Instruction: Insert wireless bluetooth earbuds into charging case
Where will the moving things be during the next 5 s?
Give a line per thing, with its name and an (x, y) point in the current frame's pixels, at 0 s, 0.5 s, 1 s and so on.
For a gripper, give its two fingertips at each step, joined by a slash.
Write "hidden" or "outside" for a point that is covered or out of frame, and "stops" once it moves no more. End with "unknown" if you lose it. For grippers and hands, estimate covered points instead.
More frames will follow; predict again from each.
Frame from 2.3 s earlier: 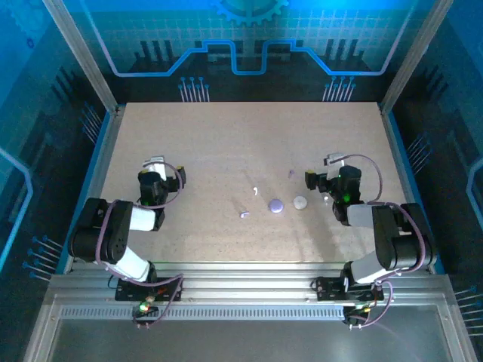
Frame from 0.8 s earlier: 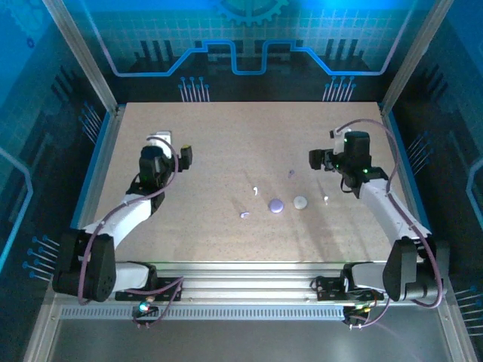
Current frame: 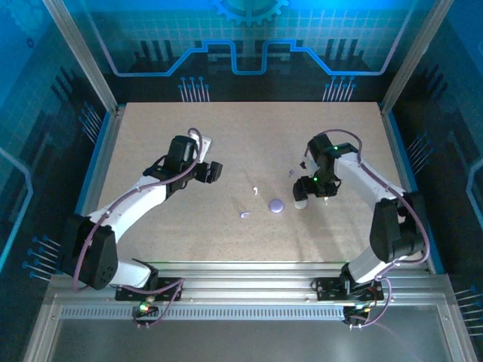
white round charging case: (300, 203) (300, 203) (300, 203) (302, 203) hidden hidden (269, 172) (267, 172) (263, 171) (258, 171) (257, 171)
robot's left gripper: (196, 157)/(217, 167) (197, 157)/(218, 167) (197, 158)/(218, 167) (196, 158)/(217, 168) (200, 160)/(220, 169) (221, 158)/(239, 165) (232, 155)/(247, 164) (244, 161)/(256, 174) (248, 165)/(257, 172) (251, 169)/(257, 172) (252, 170)/(256, 172)
robot's right gripper: (303, 198)/(321, 196) (297, 202)/(314, 199) (298, 202)/(314, 199) (298, 204)/(312, 202) (299, 205)/(311, 203) (290, 181)/(301, 176) (275, 173)/(284, 165) (262, 175)/(268, 164) (256, 173)/(262, 161) (254, 173)/(260, 160) (252, 175)/(261, 157)

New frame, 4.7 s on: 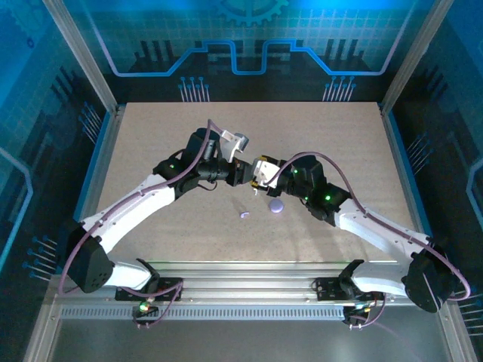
white round charging case: (257, 170) (257, 172) (259, 170) (263, 170) (266, 175) (266, 179) stops
robot's left gripper: (252, 169)/(257, 172) (252, 170)/(255, 172) (255, 169)/(257, 171) (260, 169)/(261, 172) (262, 173)/(263, 177) (262, 178)/(262, 181) (259, 171)/(263, 187) (260, 175)/(262, 192) (262, 174)/(263, 193) (264, 174)/(265, 191) (266, 177)/(267, 190)
robot's right gripper: (254, 173)/(260, 160) (253, 178)/(263, 157) (271, 182)/(277, 165) (268, 177)/(269, 164) (267, 178)/(266, 171) (268, 183)/(266, 175) (269, 180)/(269, 177) (273, 176)/(273, 173) (271, 178)/(271, 175) stops

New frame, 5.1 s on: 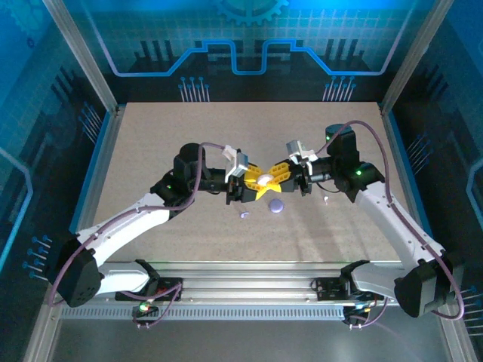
white round charging case: (266, 182) (264, 184) (263, 187) (262, 189) (262, 188) (261, 187) (261, 185) (261, 184) (262, 183) (240, 176) (227, 178)
robot's left gripper: (266, 178)/(267, 189) (266, 181)/(266, 187) (263, 186)/(264, 192) (262, 188)/(262, 194) (262, 189)/(262, 194) (262, 188)/(263, 194) (261, 185)/(262, 191) (262, 186)/(263, 192) (263, 184)/(264, 190) (238, 176)/(240, 181) (226, 180)/(228, 185)
robot's right gripper: (268, 179)/(268, 176) (269, 179)/(269, 171) (268, 185)/(271, 169) (267, 185)/(271, 169) (264, 186)/(267, 171) (263, 185)/(266, 170) (264, 180)/(268, 166) (265, 170)/(271, 157) (270, 164)/(278, 150) (275, 156)/(285, 149) (268, 167)/(277, 167)

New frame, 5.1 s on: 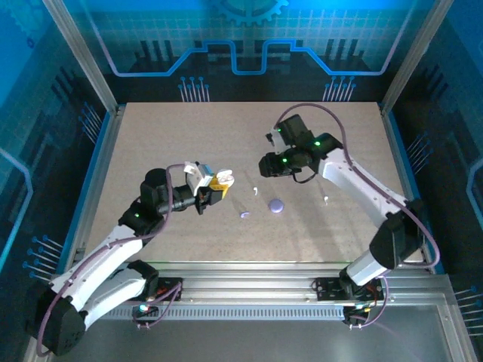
white round charging case: (225, 179) (224, 180) (222, 182) (221, 183) (221, 183) (221, 183) (221, 183) (223, 184) (234, 188) (243, 183) (251, 176)
white earbud: (255, 191) (255, 191) (255, 191) (255, 191) (255, 191) (256, 191) (256, 191) (258, 188) (263, 174) hidden hidden
robot's left gripper: (225, 181)/(227, 186) (221, 184)/(224, 189) (221, 185)/(224, 190) (221, 185)/(224, 190) (220, 185)/(224, 190) (220, 185)/(224, 190) (220, 186)/(224, 191) (222, 187)/(225, 191) (235, 192)/(238, 196) (245, 186)/(248, 190) (252, 178)/(254, 182)
robot's right gripper: (266, 168)/(275, 168) (260, 173)/(270, 173) (257, 181)/(267, 182) (255, 185)/(264, 186) (255, 186)/(263, 187) (255, 187)/(261, 188) (257, 187)/(261, 187) (259, 185)/(262, 185) (265, 168)/(268, 168) (270, 159)/(274, 160) (262, 161)/(266, 162)

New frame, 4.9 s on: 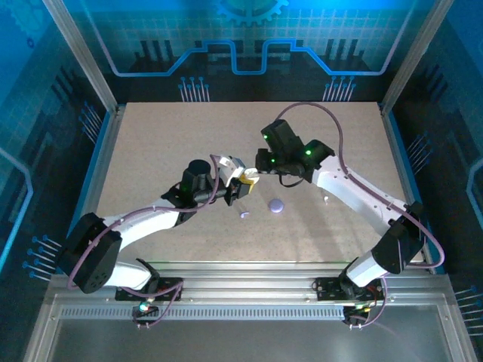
robot's left gripper: (251, 178)/(254, 182) (253, 175)/(255, 179) (253, 173)/(256, 177) stops
robot's right gripper: (264, 160)/(267, 161) (258, 160)/(262, 160) (257, 159)/(260, 160) (255, 159)/(259, 159) (258, 161)/(262, 161) (257, 163)/(261, 162) (255, 165)/(260, 164) (253, 165)/(260, 165) (252, 165)/(260, 165) (250, 164)/(261, 165) (252, 160)/(264, 161)

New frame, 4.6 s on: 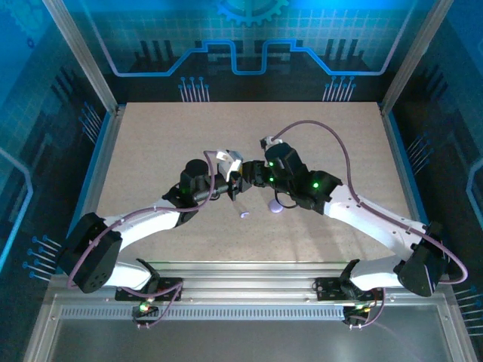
white round charging case: hidden (249, 168) (251, 168) (254, 168) (256, 165) (259, 162) stops
white earbud: hidden hidden hidden (255, 168) (257, 165) (259, 162) stops
robot's left gripper: (254, 170)/(257, 174) (254, 169)/(257, 173) (254, 170)/(257, 174) (254, 170)/(257, 174) (254, 170)/(257, 174) (259, 164)/(261, 168) stops
robot's right gripper: (249, 164)/(261, 164) (254, 159)/(267, 160) (273, 158)/(285, 158) (284, 161)/(295, 163) (300, 164)/(311, 168) (321, 175)/(333, 179) (330, 188)/(341, 190) (329, 193)/(339, 194) (326, 196)/(336, 196) stops

